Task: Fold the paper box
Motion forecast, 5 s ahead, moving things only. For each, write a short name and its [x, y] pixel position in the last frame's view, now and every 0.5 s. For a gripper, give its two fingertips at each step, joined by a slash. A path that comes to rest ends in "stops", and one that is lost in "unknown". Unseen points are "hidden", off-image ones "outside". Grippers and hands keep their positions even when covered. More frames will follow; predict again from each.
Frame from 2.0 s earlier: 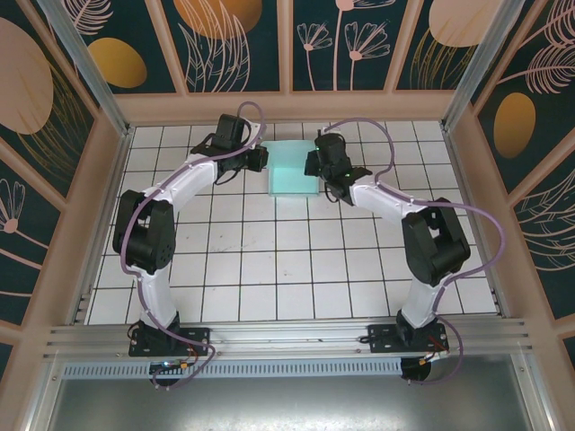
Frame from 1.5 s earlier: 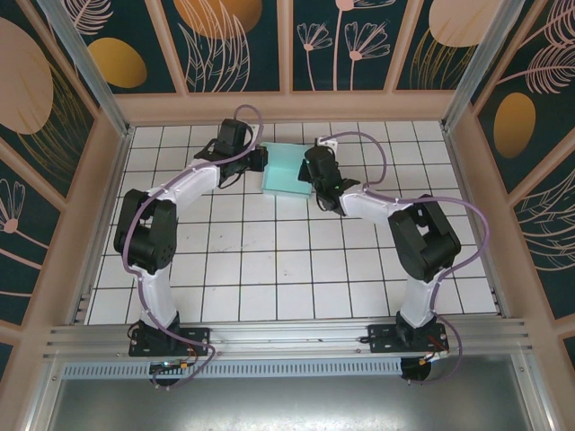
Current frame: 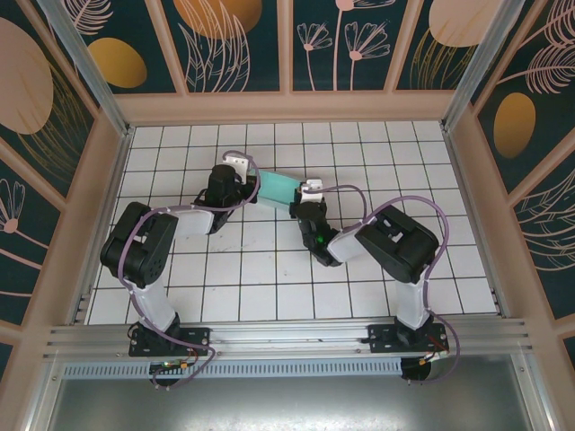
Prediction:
robot's left gripper: [257, 178]/[257, 178] [256, 178]/[256, 178] [256, 178]/[256, 178] [255, 179]/[255, 179] [254, 184]/[258, 185] [244, 186]/[266, 193] [247, 175]/[269, 179] [250, 181]/[264, 181] [251, 191]/[262, 190] [243, 186]/[257, 184] [252, 195]/[258, 194]
robot's right gripper: [303, 187]/[306, 187] [295, 193]/[318, 190] [302, 185]/[325, 181] [301, 156]/[319, 161] [298, 171]/[315, 177] [298, 177]/[315, 182] [299, 181]/[316, 186] [300, 191]/[318, 195] [300, 191]/[318, 195] [305, 188]/[323, 192] [306, 196]/[323, 200]

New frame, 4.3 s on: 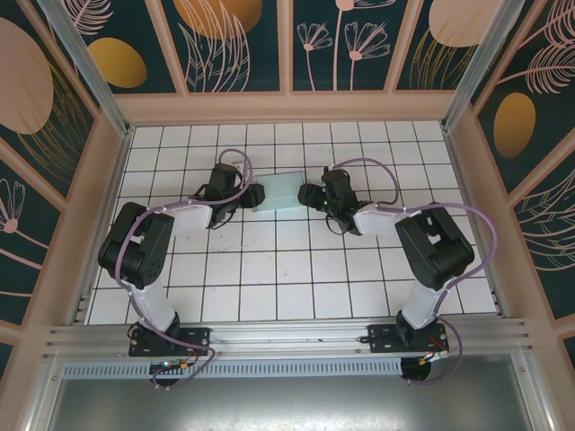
robot's left gripper: [246, 192]/[260, 191] [248, 190]/[259, 188] [252, 195]/[256, 195] [248, 198]/[252, 197] [246, 199]/[250, 197] [245, 198]/[248, 197] [244, 198]/[247, 196] [232, 203]/[244, 199] [240, 190]/[267, 207] [252, 194]/[274, 216] [255, 197]/[266, 213]
robot's right gripper: [304, 191]/[322, 195] [306, 193]/[324, 197] [308, 195]/[325, 199] [305, 191]/[319, 197] [296, 193]/[307, 202] [290, 191]/[299, 201] [289, 190]/[293, 197] [290, 191]/[294, 198] [298, 185]/[302, 191] [304, 184]/[308, 190] [307, 191]/[309, 197]

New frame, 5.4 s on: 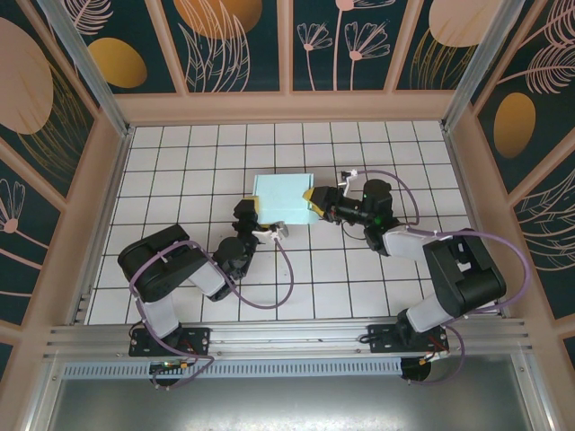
mint green paper box: [284, 198] [285, 199] [285, 197] [282, 196] [277, 216] [279, 226] [280, 234] [281, 234] stops
robot's left gripper: [256, 198]/[266, 210] [258, 200]/[263, 208] [258, 202]/[265, 210] [256, 206]/[264, 215] [252, 231]/[259, 241] [251, 242]/[257, 252] [253, 241]/[258, 251] [254, 240]/[260, 250] [259, 236]/[265, 245] stops
robot's right gripper: [305, 195]/[307, 201] [304, 195]/[306, 202] [309, 188]/[314, 196] [341, 181]/[357, 182] [312, 206]/[329, 191] [303, 217]/[311, 205] [301, 219]/[302, 215] [301, 215]/[301, 214] [304, 211]/[304, 211] [305, 211]/[305, 211] [308, 218]/[308, 218]

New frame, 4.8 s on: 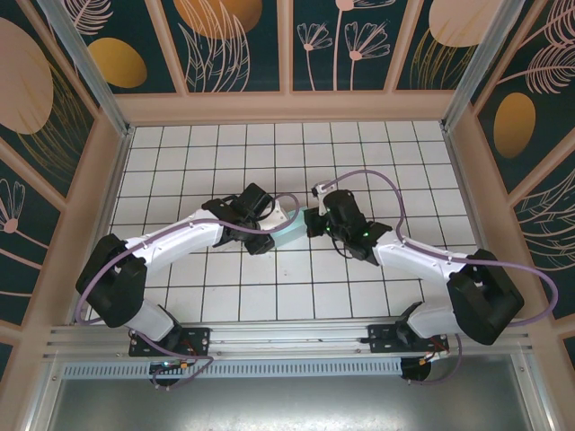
robot's left gripper: [261, 234]/[268, 244] [261, 233]/[268, 244] [258, 232]/[272, 251] [244, 208]/[270, 229] [237, 222]/[256, 230] [244, 224]/[252, 228] [243, 229]/[248, 231] [244, 225]/[248, 227] stops

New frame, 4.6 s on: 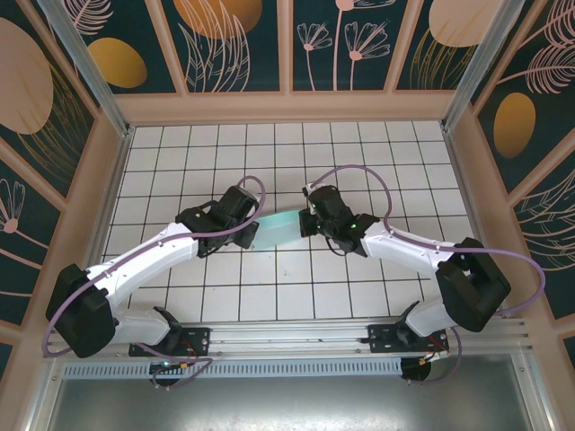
mint green paper box: [276, 230] [278, 228] [280, 226] [281, 225] [282, 223] [282, 222] [284, 221] stops
robot's left gripper: [246, 227]/[246, 227] [247, 225]/[247, 226] [253, 219]/[253, 219] [255, 221]/[255, 221] [260, 218]/[260, 218] [259, 217]/[259, 217] [258, 221]/[258, 221] [259, 218]/[259, 218] [260, 217]/[260, 217] [262, 218]/[262, 218] [257, 220]/[267, 220]
robot's right gripper: [304, 215]/[304, 215] [305, 215]/[305, 215] [310, 213]/[310, 213] [311, 212]/[311, 212] [313, 210]/[313, 210] [312, 210]/[312, 210] [310, 210]/[311, 210] [304, 214]/[316, 210] [307, 193]/[328, 190] [308, 196]/[322, 196] [306, 198]/[320, 199]

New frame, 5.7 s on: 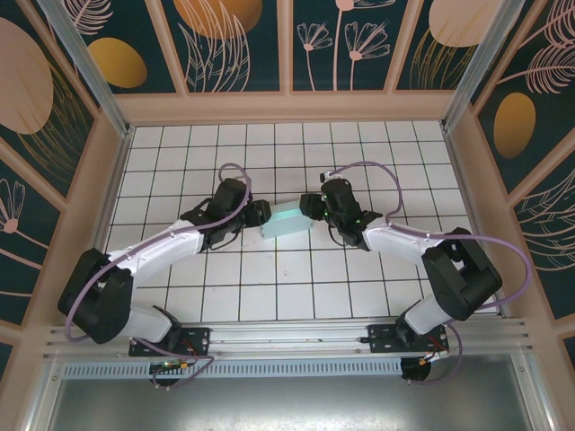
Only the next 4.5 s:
mint green paper box: [287, 219] [287, 218] [288, 217] [288, 217] [288, 216] [292, 210] [293, 209] [295, 208] stops
robot's left gripper: [251, 211]/[266, 209] [258, 213]/[265, 212] [258, 213]/[267, 211] [248, 216]/[268, 212] [256, 216]/[263, 214] [266, 209]/[266, 209] [262, 211]/[270, 209] [268, 208]/[271, 208] [270, 207]/[271, 207] [261, 208]/[276, 205]
robot's right gripper: [305, 199]/[319, 199] [302, 202]/[316, 202] [310, 203]/[322, 205] [313, 202]/[316, 203] [313, 202]/[316, 203] [319, 199]/[319, 199] [309, 196]/[321, 198] [311, 197]/[322, 199] [321, 195]/[321, 195] [315, 193]/[326, 195]

